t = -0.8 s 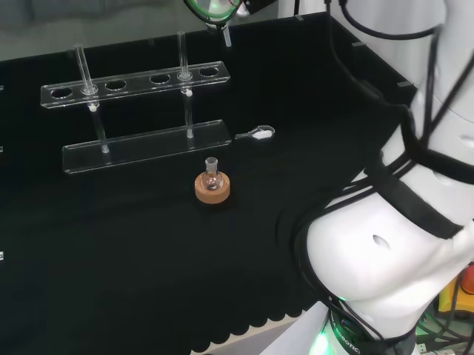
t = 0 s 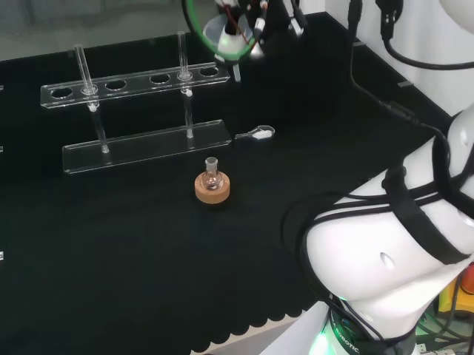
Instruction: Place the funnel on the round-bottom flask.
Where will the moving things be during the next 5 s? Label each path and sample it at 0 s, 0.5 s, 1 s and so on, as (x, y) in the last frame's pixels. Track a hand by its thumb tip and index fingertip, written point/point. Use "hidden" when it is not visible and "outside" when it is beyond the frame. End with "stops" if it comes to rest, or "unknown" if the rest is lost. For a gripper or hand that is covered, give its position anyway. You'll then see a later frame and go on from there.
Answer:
translucent plastic funnel: (228, 45) (211, 88) (201, 116) (203, 122) (206, 127) (209, 129) (215, 128) (215, 129) (209, 129) (205, 129) (204, 129)
robot hand: (222, 61)/(250, 51) (204, 105)/(231, 97) (194, 133)/(220, 126) (196, 137)/(222, 132) (198, 142)/(224, 136) (202, 143)/(227, 137) (207, 142)/(233, 136) (208, 143)/(233, 137) (201, 143)/(227, 137) (197, 143)/(223, 137) (197, 143)/(222, 138)

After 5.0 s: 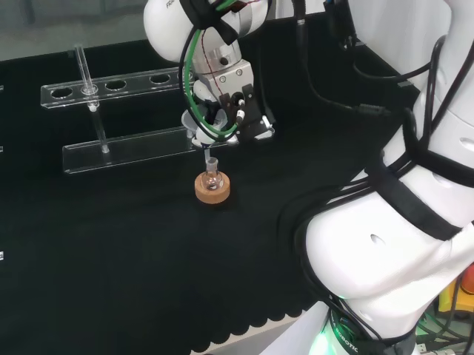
translucent plastic funnel: (204, 129) (209, 128) (209, 132) (209, 137) (207, 143) (210, 145) (211, 146) (211, 146) (213, 147) (216, 148) (217, 149)
robot hand: (197, 143)/(222, 138) (201, 143)/(226, 137) (201, 146)/(226, 140) (201, 151)/(226, 143) (199, 156)/(224, 149) (201, 158)/(227, 151) (202, 159)/(228, 151) (203, 159)/(228, 151) (201, 156)/(230, 149) (198, 150)/(231, 145) (196, 146)/(232, 143)

